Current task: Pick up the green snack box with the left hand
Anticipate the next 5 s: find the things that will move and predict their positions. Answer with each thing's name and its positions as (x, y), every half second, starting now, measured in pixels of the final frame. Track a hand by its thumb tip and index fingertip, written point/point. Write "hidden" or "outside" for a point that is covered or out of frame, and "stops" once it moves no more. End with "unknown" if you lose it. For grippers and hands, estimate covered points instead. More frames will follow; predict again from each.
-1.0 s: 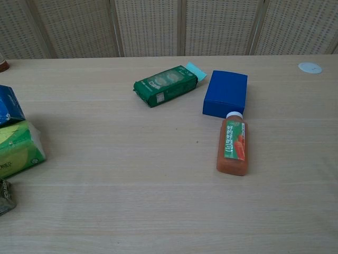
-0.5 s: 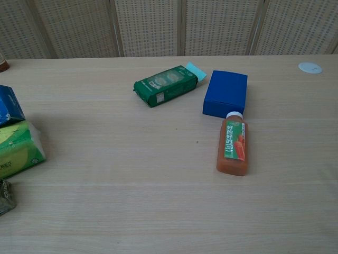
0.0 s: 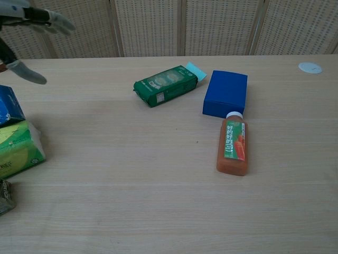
green snack pack: (169, 85) (169, 85) (169, 85) (167, 86) (157, 92) (151, 98) (151, 98) (151, 98) (157, 100) (177, 106) (183, 108)
left robot hand: (46, 82)/(74, 29) (114, 90)/(128, 52) (153, 106)/(160, 75) (160, 113)/(167, 83) (147, 115)/(154, 93) (145, 111)/(151, 91) (141, 99)/(148, 66) (139, 112)/(145, 82) (139, 125)/(146, 95) (165, 133)/(174, 102) (178, 117)/(190, 82)

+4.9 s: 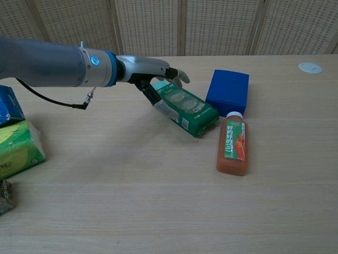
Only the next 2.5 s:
green snack pack: (183, 108) (183, 108) (183, 108) (174, 115) (170, 97) (147, 1)
left robot hand: (178, 117)/(189, 82) (177, 118)/(192, 82) (189, 129)/(205, 95) (177, 135)/(196, 111) (176, 115)/(193, 88) outside

